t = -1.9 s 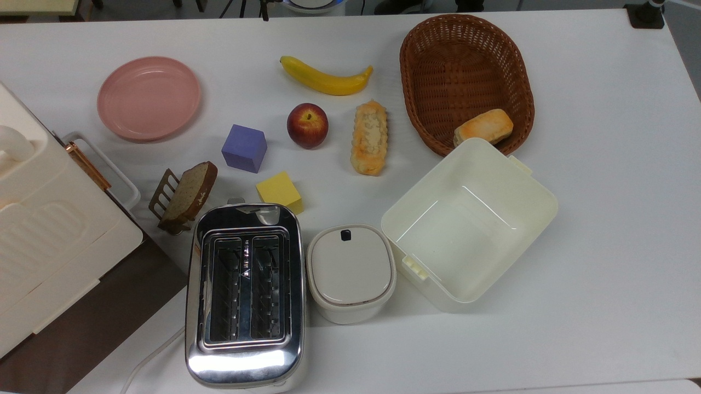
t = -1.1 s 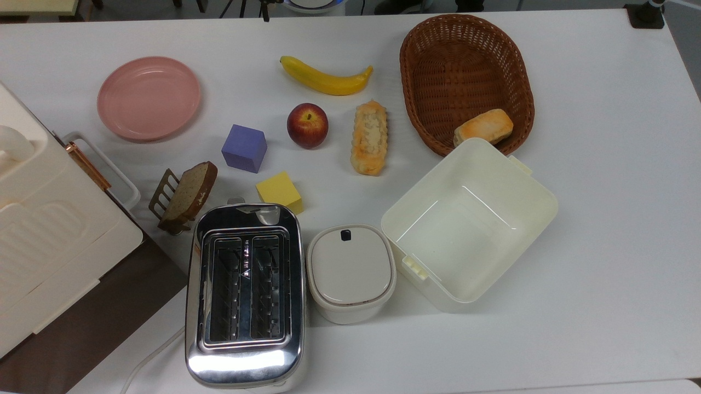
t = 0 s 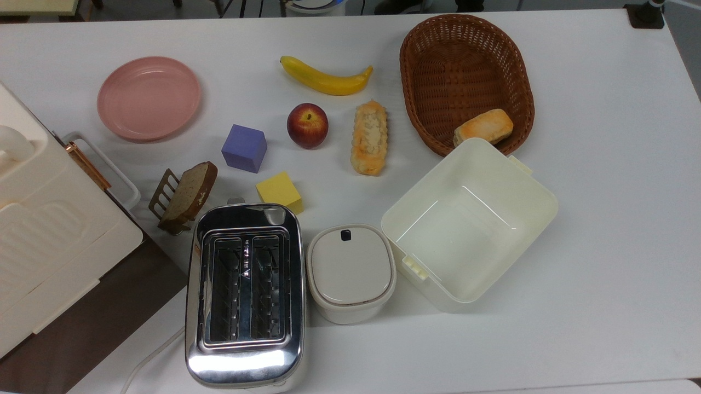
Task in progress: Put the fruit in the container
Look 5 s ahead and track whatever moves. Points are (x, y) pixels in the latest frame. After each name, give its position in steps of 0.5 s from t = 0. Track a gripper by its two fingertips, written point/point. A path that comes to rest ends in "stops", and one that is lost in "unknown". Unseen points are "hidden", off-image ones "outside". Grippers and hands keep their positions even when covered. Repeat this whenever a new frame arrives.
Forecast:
robot gripper: (220, 15)/(284, 16) (244, 10)/(308, 15) (262, 7)/(325, 14) outside outside outside outside outside (294, 39)/(333, 15) (299, 67)/(335, 44) (296, 72)/(333, 48)

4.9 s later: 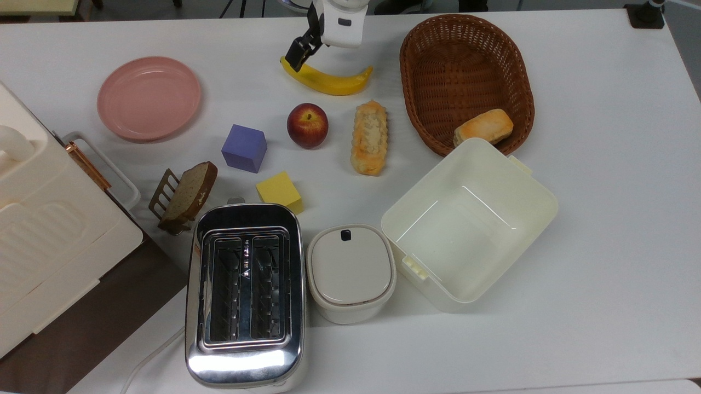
yellow banana: (325, 80) (325, 80) (325, 80) (325, 80) (325, 80) (328, 80) (332, 79) (339, 76) (360, 57) (382, 78) (409, 108)
robot gripper: (296, 71)/(333, 46) (296, 77)/(332, 54) (299, 85)/(333, 62) (306, 87)/(335, 67) (307, 87)/(335, 68) (310, 85)/(331, 69) (311, 82)/(329, 68) (312, 74)/(331, 61) (327, 53)/(348, 38) (346, 72)/(369, 57) (372, 102)/(395, 87)

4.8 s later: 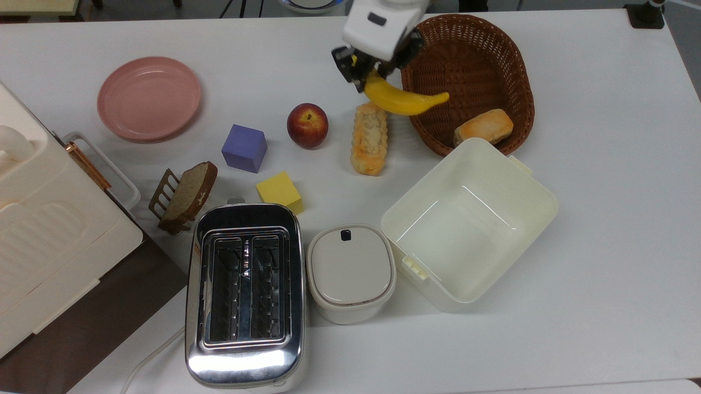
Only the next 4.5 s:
yellow banana: (395, 97) (430, 126) (458, 154) (472, 189) (472, 207) (452, 229) (446, 228) (453, 238) (462, 243) (464, 244)
robot gripper: (360, 90)/(382, 76) (391, 120)/(416, 104) (413, 150)/(440, 133) (428, 186)/(455, 170) (431, 197)/(461, 186) (412, 187)/(456, 192) (376, 145)/(432, 158) (322, 53)/(383, 76) outside outside

